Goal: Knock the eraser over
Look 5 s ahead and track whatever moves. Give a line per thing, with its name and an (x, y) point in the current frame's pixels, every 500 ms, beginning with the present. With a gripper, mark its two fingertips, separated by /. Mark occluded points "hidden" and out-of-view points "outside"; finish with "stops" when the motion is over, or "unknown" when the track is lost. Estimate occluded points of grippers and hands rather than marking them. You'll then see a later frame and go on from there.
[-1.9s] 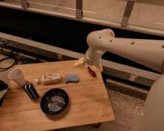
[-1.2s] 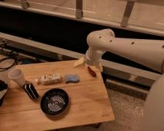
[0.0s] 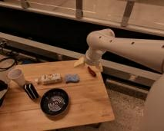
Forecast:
robot's right gripper: (76, 69)/(99, 71) (76, 70)/(94, 71) (76, 71)/(92, 71) (78, 72)/(89, 72) (78, 73)/(80, 73) (73, 74)/(74, 74) (71, 75)/(72, 75) (70, 75)/(72, 75) (69, 76)/(70, 75) (65, 76)/(66, 75) (64, 76)/(65, 76)

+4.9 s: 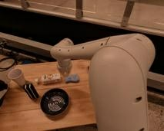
robot's right gripper: (65, 76)/(66, 76) (65, 77)/(66, 77) (63, 78)/(64, 77) (61, 79)/(62, 78) (59, 79)/(60, 78) (57, 79)/(58, 79) (55, 80)/(56, 79) (54, 80)/(55, 80) (52, 80)/(53, 79) (52, 80)/(52, 80) (50, 80)/(51, 80)

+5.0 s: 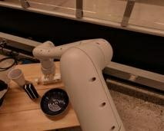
robot's right gripper: (50, 80)/(51, 80) (49, 80)/(50, 80) (48, 80)/(48, 80) (46, 80)/(47, 80) (45, 81)/(46, 81) (44, 82)/(45, 81) (42, 82)/(43, 81) (40, 83)/(41, 82) (37, 83)/(38, 83) (34, 87)/(39, 83) (33, 87)/(35, 85)

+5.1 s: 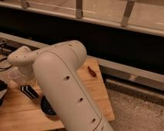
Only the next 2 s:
robot's right gripper: (32, 87)/(34, 85) (26, 91)/(32, 87) (25, 89)/(27, 87) (20, 92)/(27, 87) (16, 95)/(22, 91)

